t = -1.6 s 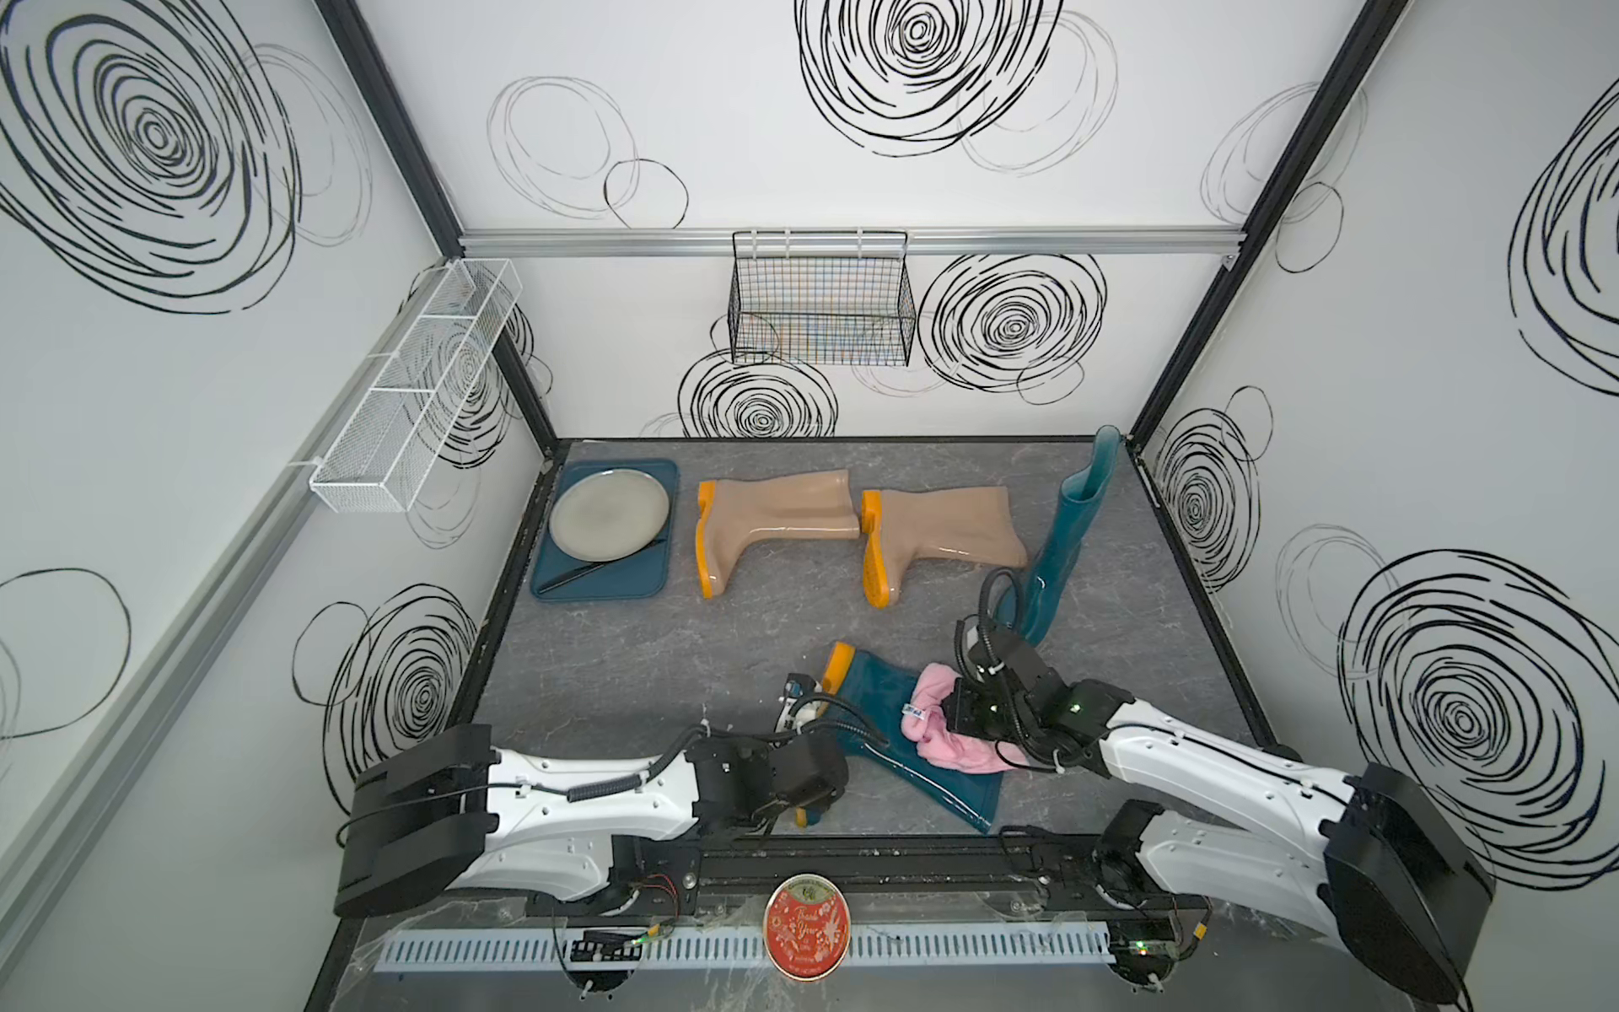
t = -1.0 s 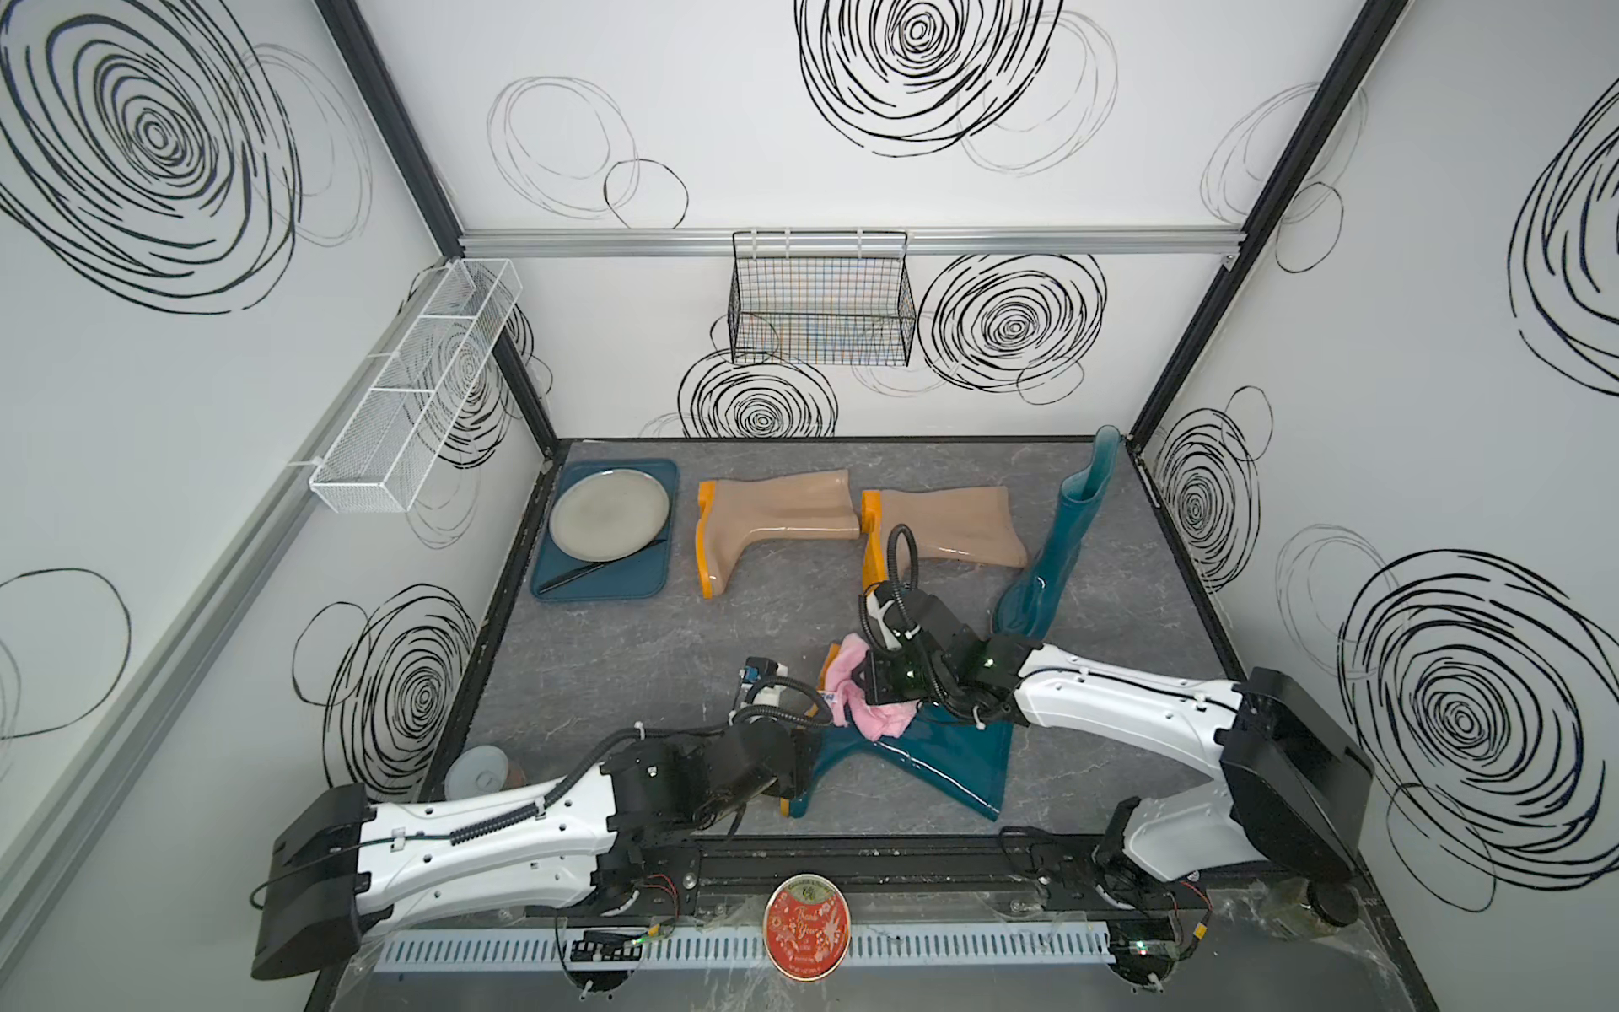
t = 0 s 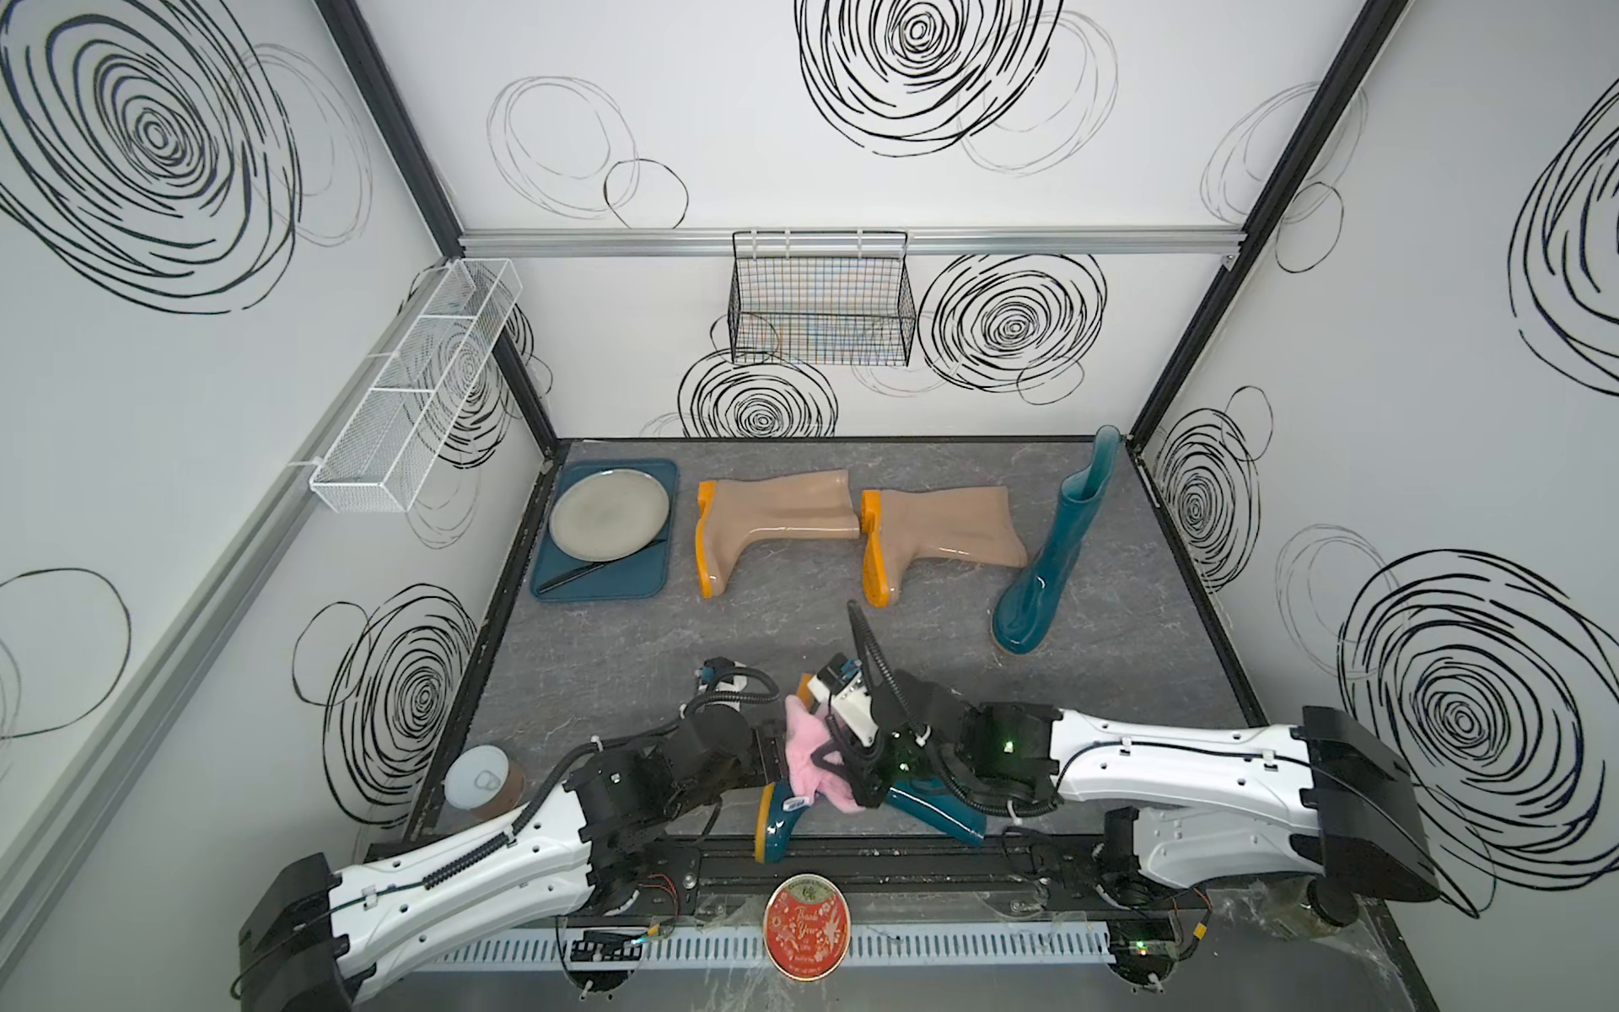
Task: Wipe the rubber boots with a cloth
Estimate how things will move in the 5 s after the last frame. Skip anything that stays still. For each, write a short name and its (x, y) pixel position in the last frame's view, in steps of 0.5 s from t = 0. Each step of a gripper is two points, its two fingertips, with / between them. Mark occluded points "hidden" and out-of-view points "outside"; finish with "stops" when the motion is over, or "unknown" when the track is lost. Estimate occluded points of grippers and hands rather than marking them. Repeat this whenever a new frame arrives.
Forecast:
pink cloth: (822, 756) (812, 782) (802, 807) (839, 792) (876, 778) (898, 755) (829, 666) (870, 691) (900, 734) (894, 764) (913, 764)
right gripper: (817, 754)/(825, 764) (801, 789)/(808, 801) (784, 825)/(792, 837) (826, 798)/(834, 811) (869, 772)/(876, 785) (895, 742)/(899, 754) (834, 653)/(839, 665) (866, 683)/(871, 696) (886, 728)/(892, 741) (875, 757)/(881, 770) (896, 756)/(903, 769)

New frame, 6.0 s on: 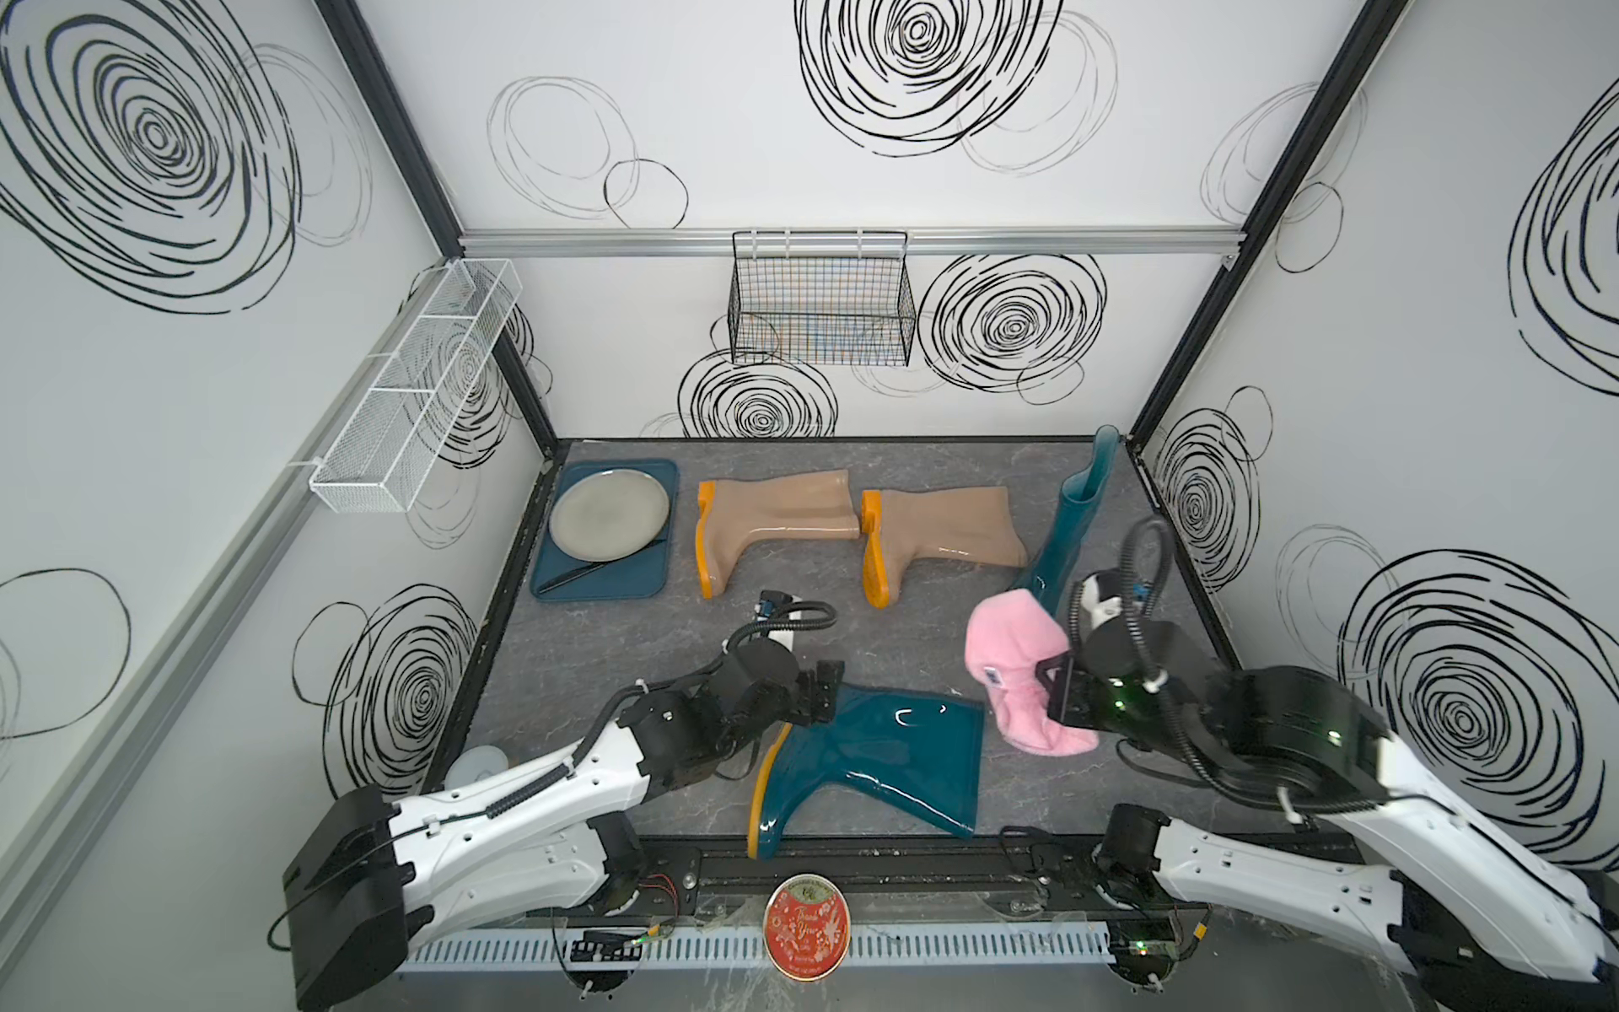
teal rubber boot: (860, 759) (862, 755) (863, 754) (863, 749) (863, 749) (863, 734) (898, 711) (933, 689) (930, 686) (870, 713) (869, 704)
pink cloth: (1027, 673) (1052, 639) (1075, 627) (1073, 630) (1073, 630) (1093, 617) (1059, 633) (1025, 648) (977, 670) (909, 702) (936, 662)
left gripper: (842, 668)/(830, 716) (906, 742)/(875, 754) (946, 792)/(903, 787) (954, 789)/(916, 784) (964, 787)/(926, 779) (976, 741)/(941, 736) (957, 711)/(942, 716) (938, 681)/(943, 695) (901, 668)/(918, 689) (840, 681)/(855, 703) (824, 665)/(837, 687)
right gripper: (1037, 668)/(1042, 681) (1064, 637)/(1068, 650) (1088, 625)/(1090, 638) (1085, 627)/(1088, 640) (1085, 627)/(1088, 640) (1105, 617)/(1110, 630) (1071, 632)/(1076, 645) (1036, 646)/(1041, 659) (987, 666)/(992, 679) (917, 693)/(922, 705) (947, 662)/(949, 675)

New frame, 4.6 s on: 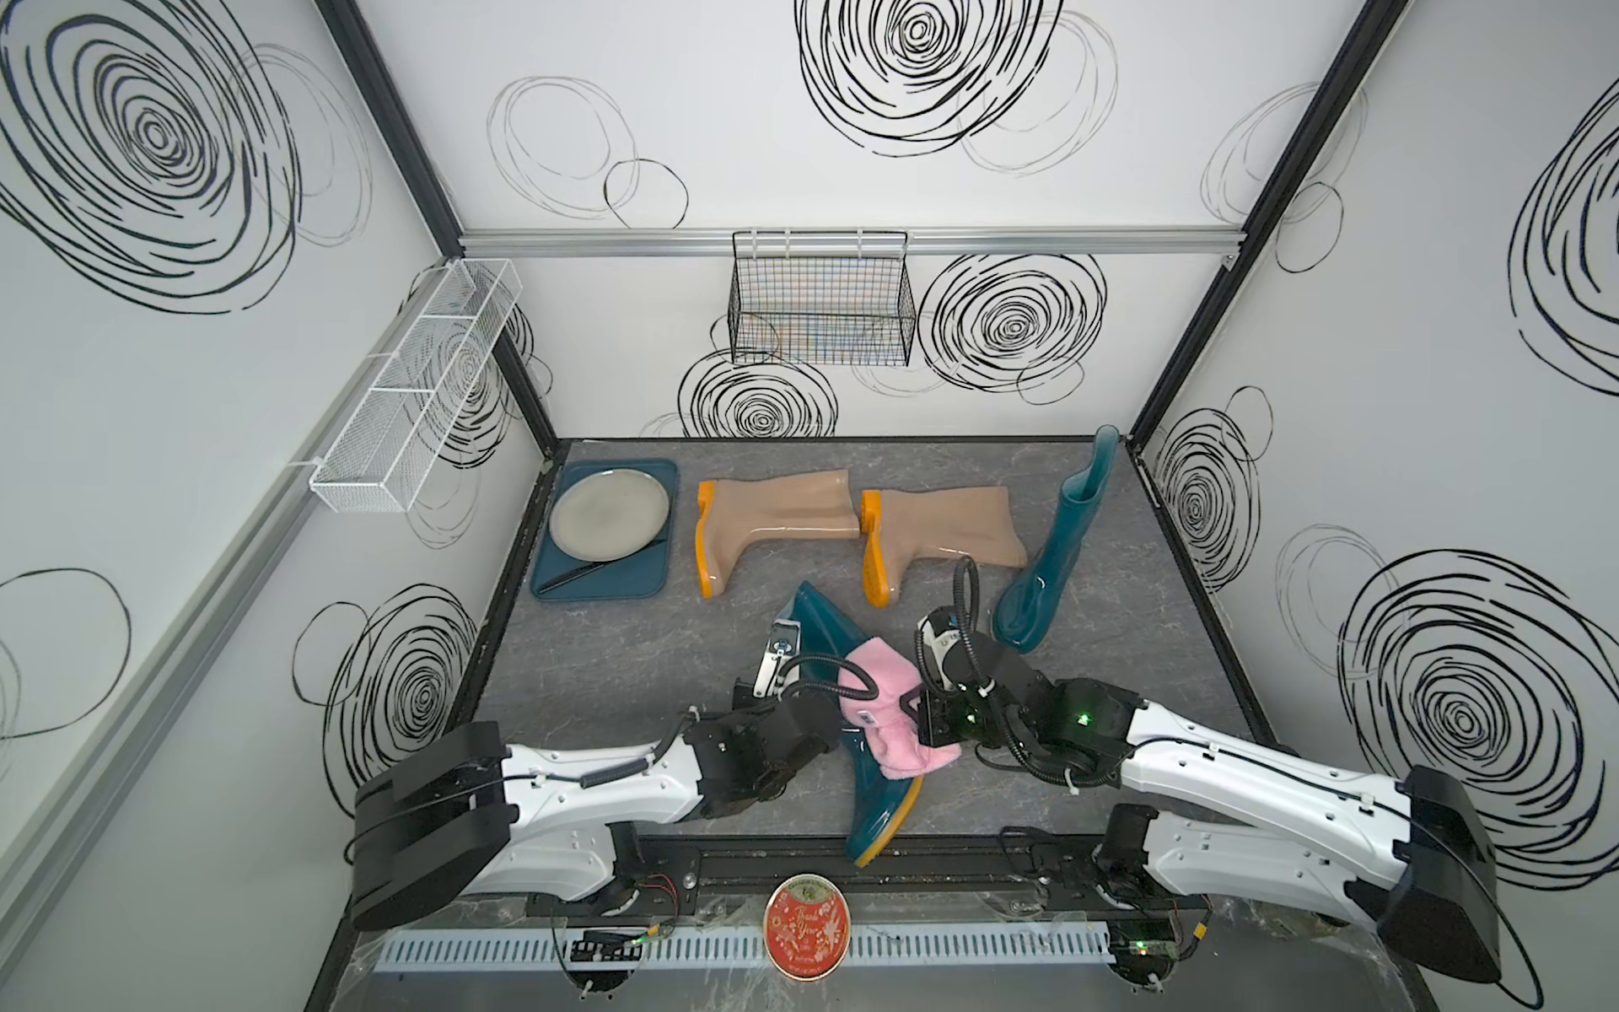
pink cloth: (895, 708) (939, 661) (932, 650) (906, 642) (895, 653) (876, 709) (875, 745) (867, 763) (881, 738) (911, 687) (916, 681)
left gripper: (827, 683)/(842, 706) (820, 669)/(834, 691) (805, 684)/(821, 704) (798, 685)/(813, 705) stops
right gripper: (903, 698)/(908, 711) (947, 661)/(950, 673) (937, 649)/(941, 661) (916, 639)/(921, 652) (905, 651)/(910, 663) (884, 705)/(890, 717) (883, 736)/(890, 747) (881, 754)/(888, 765) (902, 731)/(908, 743) (933, 681)/(937, 694) (936, 673)/(939, 686)

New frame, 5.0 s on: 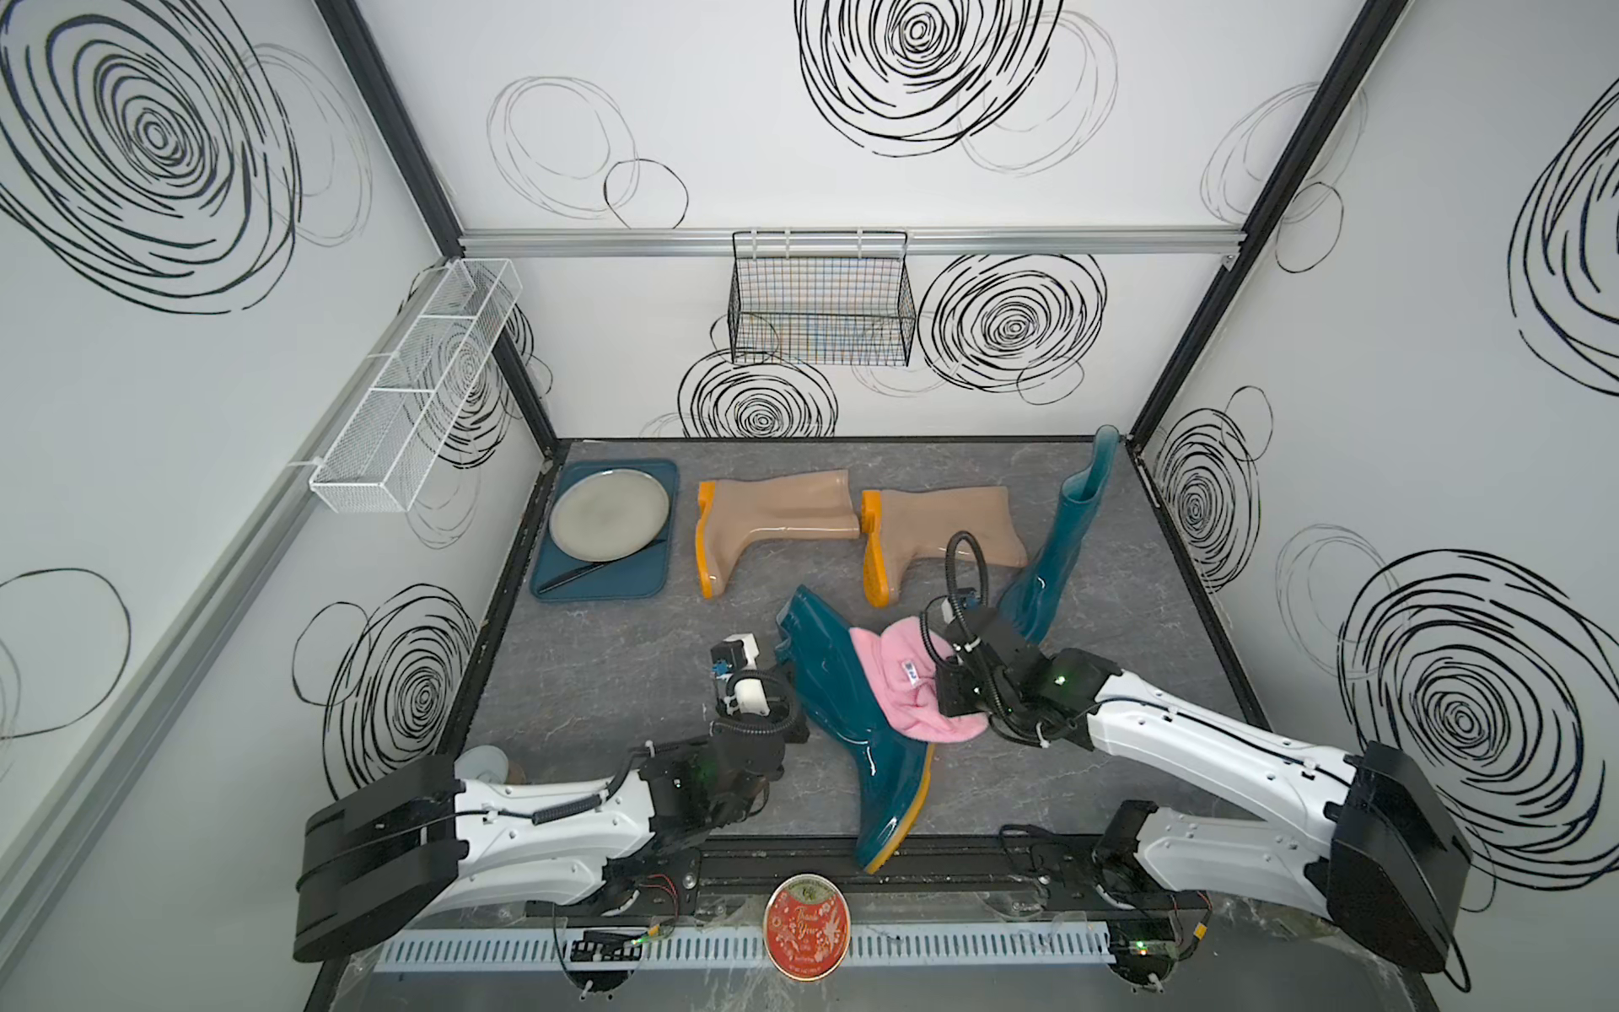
teal rubber boot: (863, 719) (859, 727) (856, 742) (857, 746) (855, 746) (859, 746) stops
pink cloth: (916, 681) (862, 722) (827, 685) (792, 658) (830, 696) (806, 671) (840, 676) (779, 665) (804, 711) (829, 684) (853, 658)
left gripper: (787, 681)/(804, 698) (778, 692)/(795, 710) (771, 710)/(789, 728) stops
right gripper: (936, 673)/(939, 686) (872, 721)/(880, 733) (836, 669)/(844, 682) (791, 641)/(799, 654) (838, 686)/(845, 699) (809, 657)/(817, 670) (855, 668)/(860, 681) (779, 650)/(787, 663) (802, 711)/(809, 724) (834, 683)/(840, 696) (865, 655)/(870, 668)

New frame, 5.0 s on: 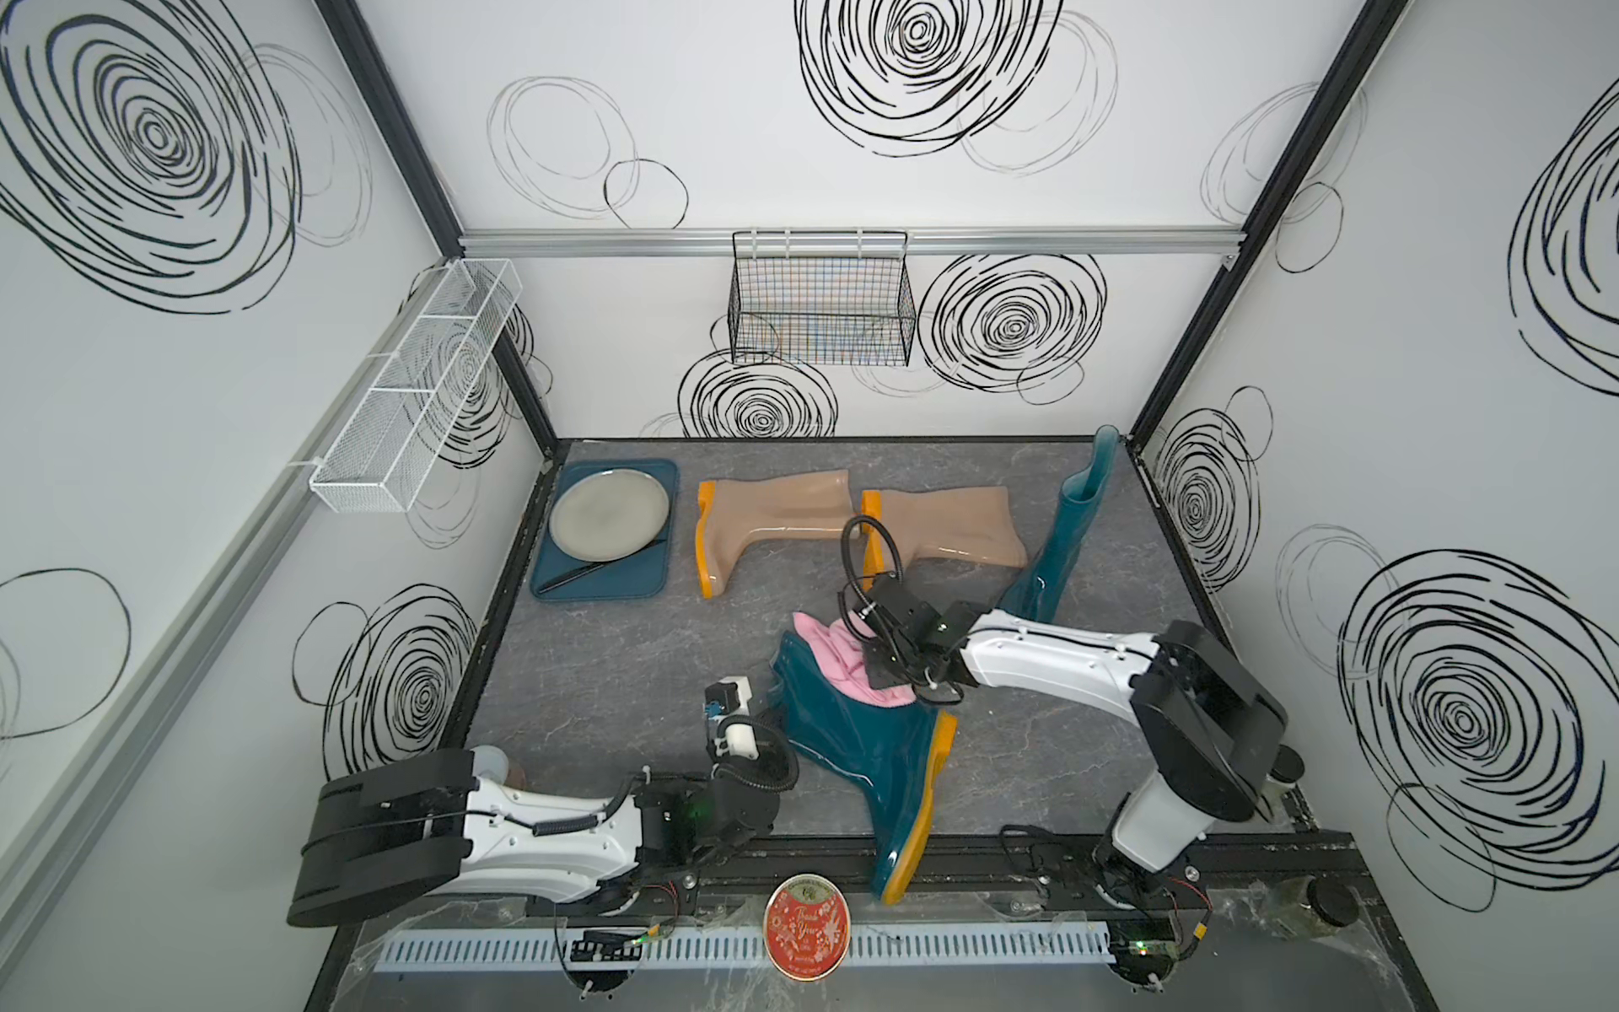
teal rubber boot: (870, 751) (870, 751) (875, 743) (868, 732) (855, 721) (855, 720) (856, 719) (857, 714) (855, 716) (857, 717) (865, 707)
pink cloth: (853, 658) (834, 635) (885, 659) (893, 704) (856, 740) (833, 714) (865, 716) (902, 689) (861, 737) (852, 770) (948, 672)
left gripper: (777, 721)/(794, 739) (779, 721)/(796, 739) (784, 711)/(802, 729) (787, 694)/(804, 711) (786, 678)/(804, 693) (781, 678)/(799, 693) (776, 678)/(793, 693) (774, 673)/(792, 688) (774, 673)/(792, 688) (779, 668)/(796, 684) (802, 645)/(819, 661)
right gripper: (865, 655)/(870, 668) (846, 632)/(853, 645) (895, 658)/(901, 670) (896, 704)/(902, 717) (850, 738)/(858, 750) (813, 703)/(821, 716) (853, 710)/(860, 723) (908, 686)/(913, 698) (868, 731)/(876, 743) (860, 770)/(868, 782) (962, 675)/(971, 682)

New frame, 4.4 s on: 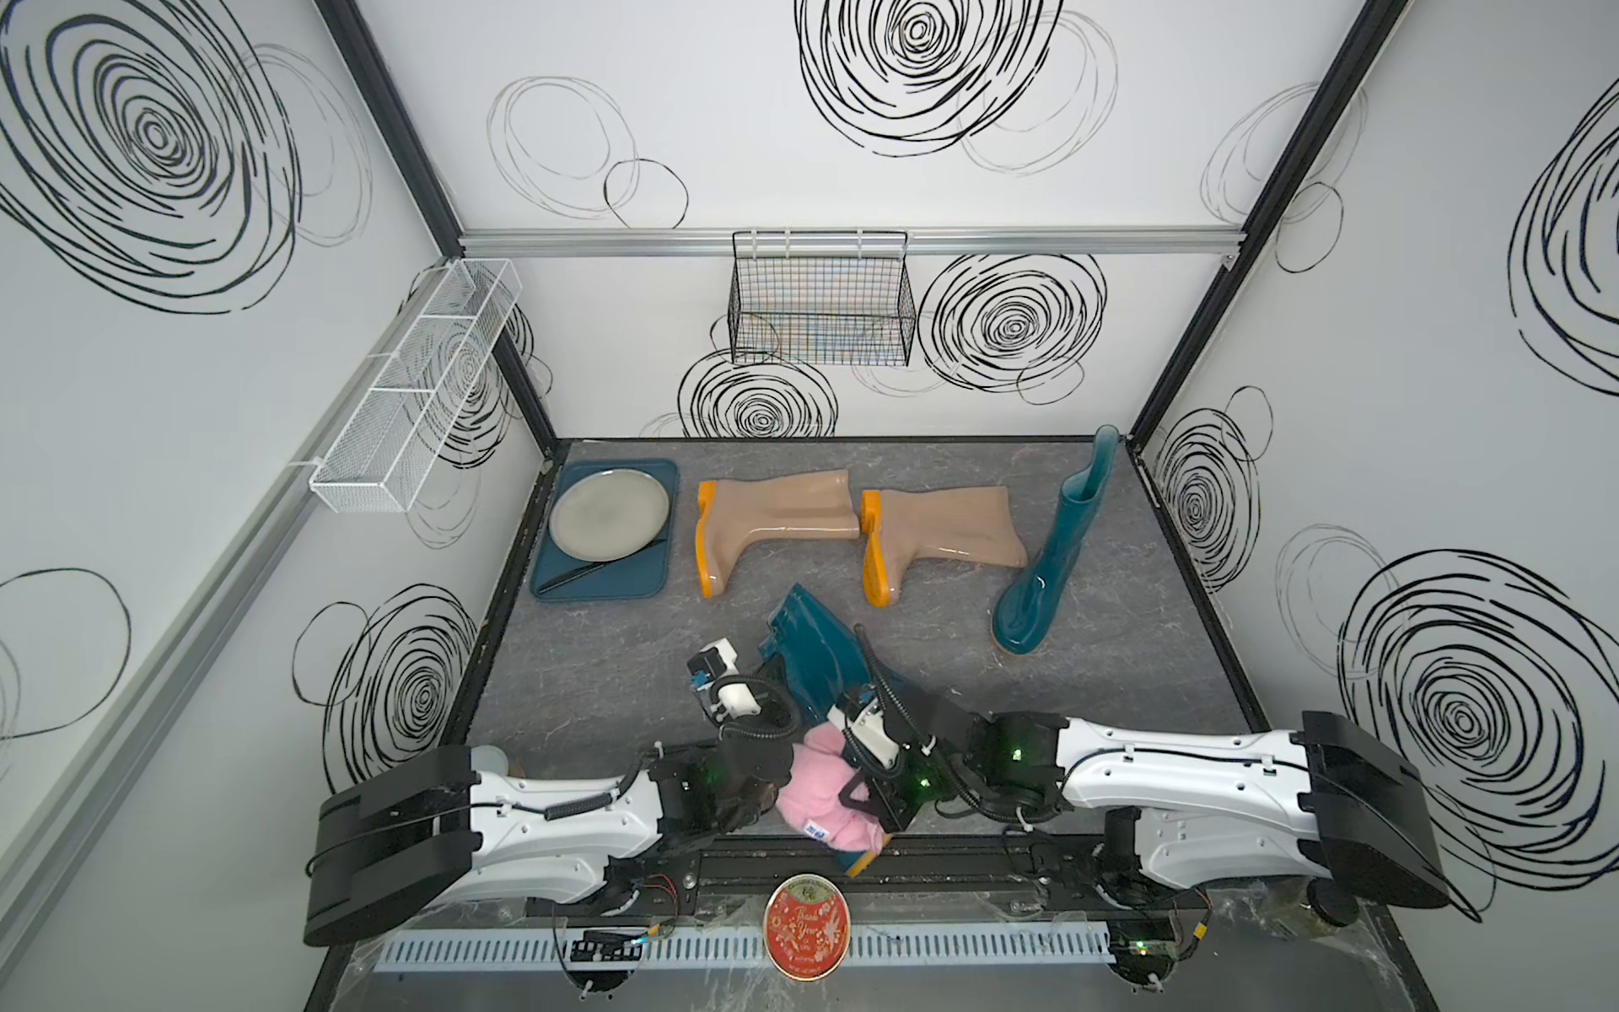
teal rubber boot: (855, 719) (863, 709) (889, 702) (1029, 712) (1144, 688) (1145, 644) (1131, 588) stops
pink cloth: (832, 789) (929, 692) (1040, 603) (1251, 574) (1360, 571) (1387, 576) (1371, 573) (1337, 577) (1273, 581) (1142, 579) (1058, 581)
left gripper: (774, 673)/(792, 688) (797, 650)/(815, 665) (838, 633)/(855, 648) (993, 656)/(1007, 673) (1142, 648)/(1153, 666) (1175, 598)/(1185, 616) (1146, 561)/(1158, 576) (1133, 561)/(1156, 583) (1046, 576)/(1092, 596) (942, 569)/(988, 580) (901, 548)/(938, 560)
right gripper: (840, 789)/(847, 802) (942, 694)/(950, 702) (1056, 610)/(1067, 612) (1256, 592)/(1268, 592) (1364, 592)/(1377, 592) (1392, 595)/(1404, 595) (1376, 593)/(1389, 593) (1344, 594)/(1357, 594) (1284, 595)/(1296, 595) (1157, 590)/(1168, 590) (1073, 590)/(1083, 590)

